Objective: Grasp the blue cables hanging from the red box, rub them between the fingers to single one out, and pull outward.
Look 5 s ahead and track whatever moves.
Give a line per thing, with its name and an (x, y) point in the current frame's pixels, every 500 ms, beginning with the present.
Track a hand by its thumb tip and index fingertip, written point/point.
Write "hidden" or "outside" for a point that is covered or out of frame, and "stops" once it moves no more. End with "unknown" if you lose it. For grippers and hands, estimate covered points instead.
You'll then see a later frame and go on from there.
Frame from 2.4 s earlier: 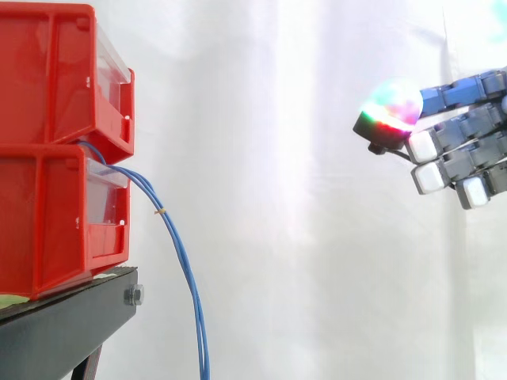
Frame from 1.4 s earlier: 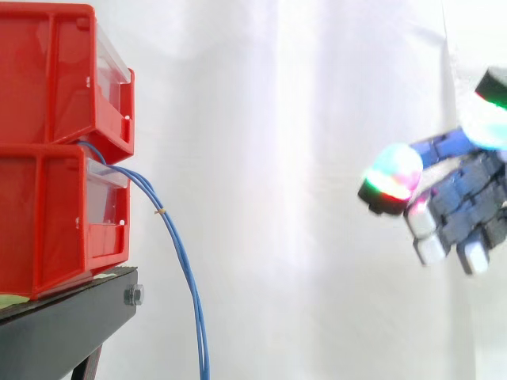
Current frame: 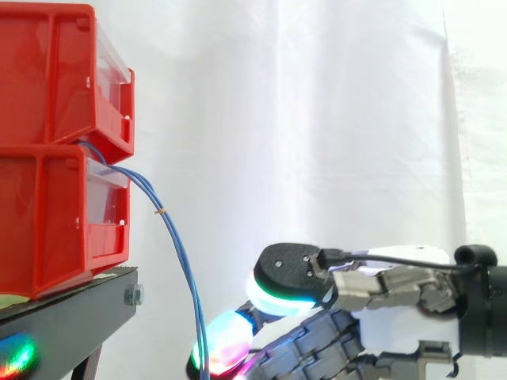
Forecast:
bundle of blue cables: (174, 236) (174, 236) (174, 236) (174, 236) (176, 236) (186, 228) (191, 240) (214, 240) (259, 203) (235, 216) (216, 225)
five-fingered robot hand: (263, 296)/(215, 339) (226, 277)/(174, 331) (209, 239)/(169, 287) (195, 233)/(158, 274) (192, 228)/(154, 272) (179, 211)/(150, 240) (197, 242)/(174, 272) (232, 251)/(215, 282) (264, 177)/(239, 221) (228, 168)/(198, 223) (206, 176)/(178, 231)

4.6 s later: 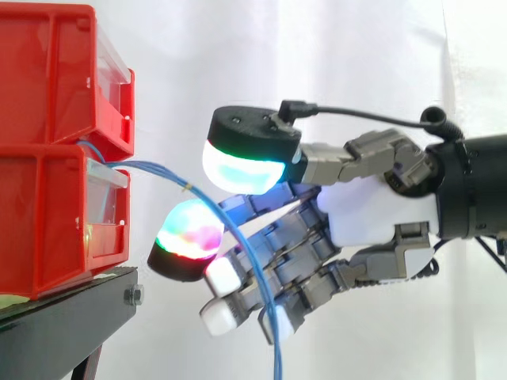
bundle of blue cables: (227, 222) (214, 226) (229, 209) (228, 208) (226, 210) (224, 215) (225, 213) (228, 207) (230, 209) (231, 218) (236, 217)
five-fingered robot hand: (217, 169)/(187, 226) (203, 177)/(176, 233) (190, 141)/(166, 196) (189, 142)/(168, 194) (190, 155)/(166, 194) (193, 168)/(164, 195) (195, 148)/(164, 193) (191, 142)/(166, 190) (192, 158)/(171, 196) (203, 171)/(183, 216) (213, 172)/(191, 219)

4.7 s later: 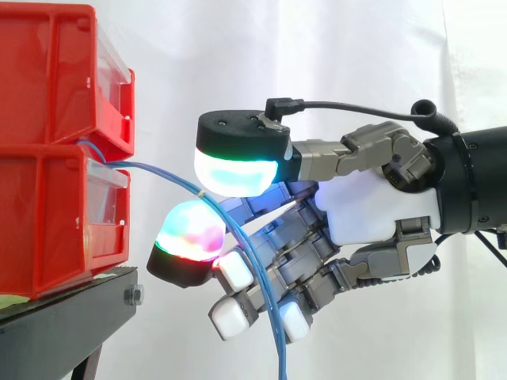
bundle of blue cables: (231, 222) (238, 214) (246, 206) (253, 199) (256, 196) (260, 194) (265, 189) (263, 187) (257, 190) (262, 184) (261, 184)
five-fingered robot hand: (209, 176)/(189, 226) (215, 169)/(193, 214) (222, 163)/(197, 202) (228, 157)/(201, 190) (229, 157)/(204, 187) (230, 157)/(207, 184) (216, 138)/(210, 181) (214, 137)/(211, 179) (228, 152)/(209, 172) (220, 113)/(209, 172) (218, 121)/(210, 173)

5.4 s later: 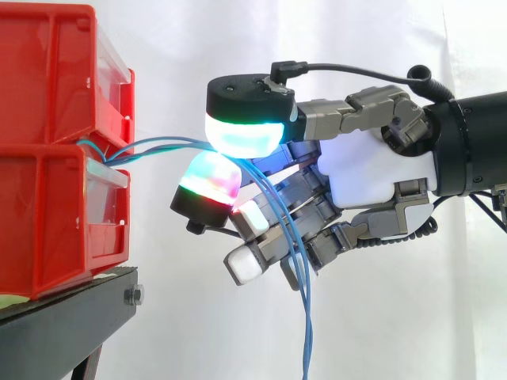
bundle of blue cables: (258, 185) (261, 187) (261, 179) (259, 182) (257, 186) (269, 176) (263, 175) (253, 182) (262, 169) (263, 167) (259, 173)
five-fingered robot hand: (219, 139)/(211, 174) (242, 160)/(208, 165) (218, 100)/(209, 166) (226, 125)/(210, 164) (234, 151)/(210, 162) (225, 117)/(212, 162) (220, 123)/(215, 160) (236, 160)/(213, 155) (230, 113)/(211, 149) (221, 101)/(212, 149) (225, 127)/(211, 152)

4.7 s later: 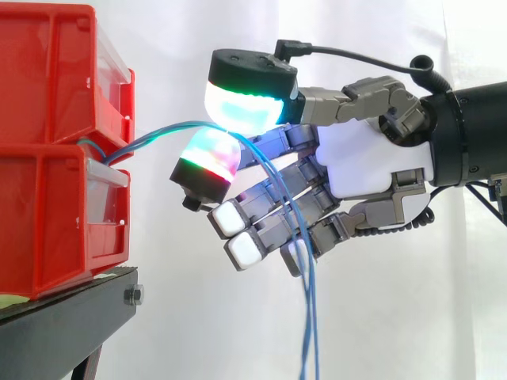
bundle of blue cables: (263, 168) (256, 176) (256, 178) (266, 172) (270, 173) (271, 176) (266, 175) (262, 174) (266, 173) (264, 172) (259, 174)
five-fingered robot hand: (219, 111)/(212, 150) (229, 138)/(210, 153) (232, 144)/(210, 155) (225, 120)/(212, 156) (222, 118)/(212, 156) (221, 122)/(212, 157) (229, 135)/(212, 156) (237, 148)/(212, 156) (231, 128)/(212, 157) (223, 117)/(212, 157) (228, 130)/(211, 157)

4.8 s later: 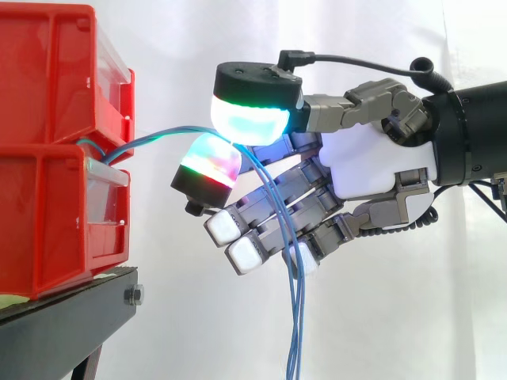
bundle of blue cables: (259, 173) (259, 176) (260, 178) (263, 176) (261, 177) (261, 176) (263, 174) (265, 173) (198, 217) (214, 224) (211, 222)
five-fingered robot hand: (225, 125)/(212, 157) (232, 138)/(210, 159) (237, 145)/(209, 160) (228, 128)/(210, 160) (230, 138)/(211, 160) (229, 135)/(212, 159) (227, 128)/(214, 157) (224, 121)/(216, 156) (232, 136)/(216, 155) (231, 117)/(216, 155) (227, 115)/(217, 155)

